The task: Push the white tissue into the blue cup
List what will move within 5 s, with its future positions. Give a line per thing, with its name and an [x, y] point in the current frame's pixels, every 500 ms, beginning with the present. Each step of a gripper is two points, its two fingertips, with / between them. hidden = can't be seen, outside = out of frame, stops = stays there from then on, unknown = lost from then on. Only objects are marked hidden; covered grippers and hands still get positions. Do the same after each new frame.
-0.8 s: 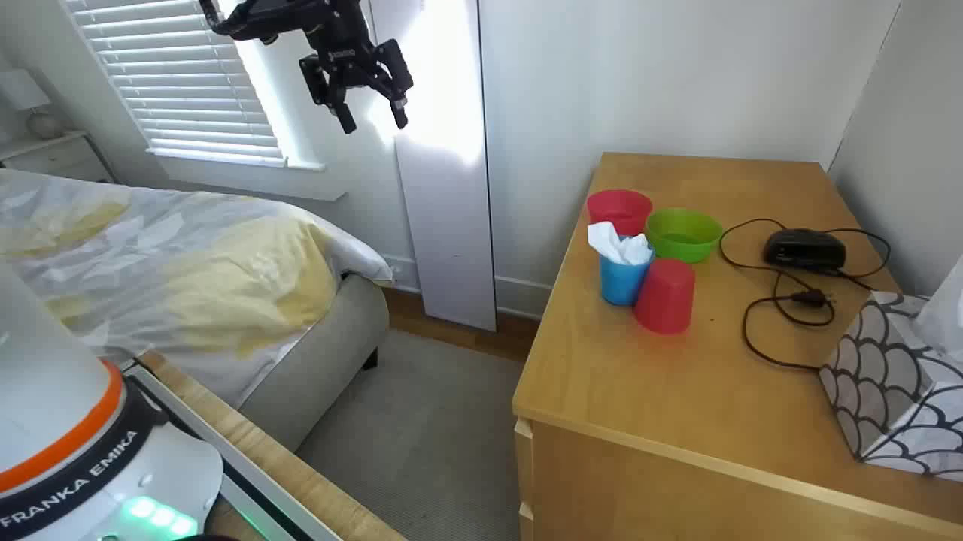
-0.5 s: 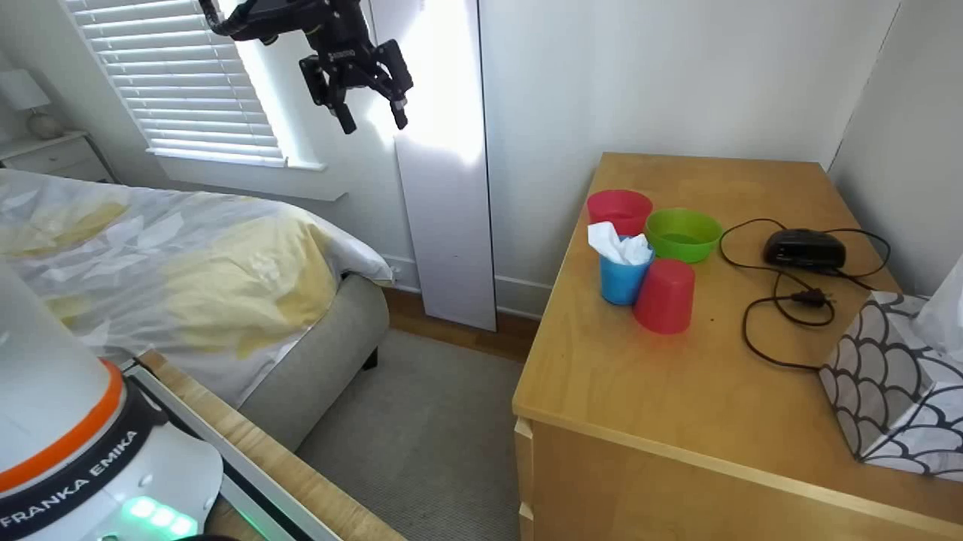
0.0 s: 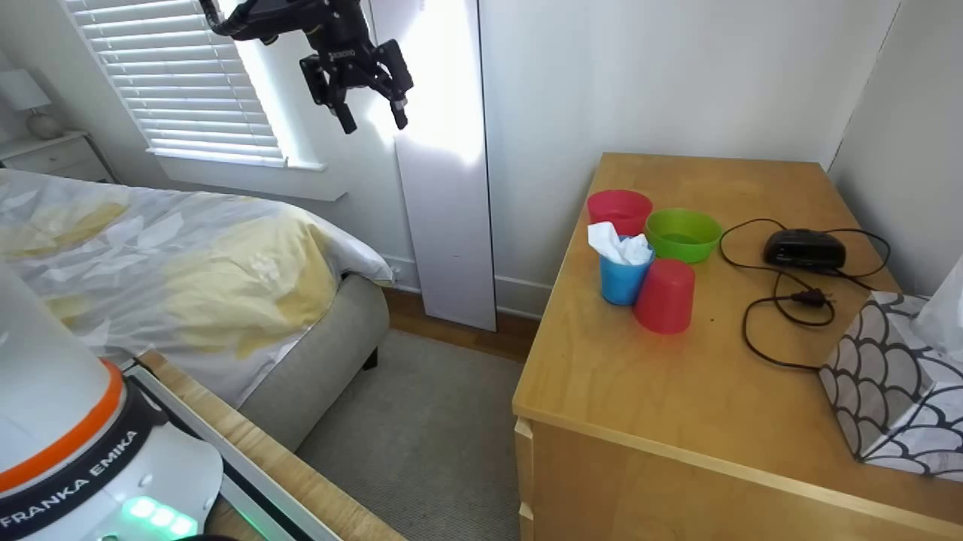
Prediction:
gripper: [404, 127]/[355, 132] [446, 151]/[402, 146] [509, 162]/[468, 150] [553, 180]/[515, 163] [571, 209]/[536, 188] [576, 210]/[540, 190] [594, 226]/[571, 211] [610, 239]/[608, 237] [629, 250]/[628, 249] [626, 254]/[625, 254] [622, 267]/[622, 266]

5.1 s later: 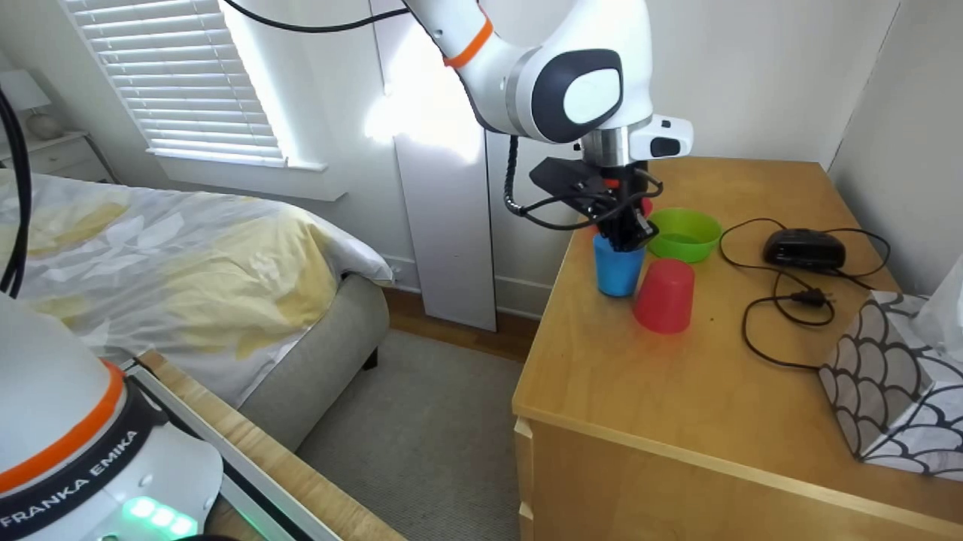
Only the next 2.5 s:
gripper: [623, 266]/[623, 266] [626, 267]/[625, 267] [628, 258]/[628, 258] [624, 239]/[623, 238] [617, 214]/[598, 201] [614, 182]/[571, 157]

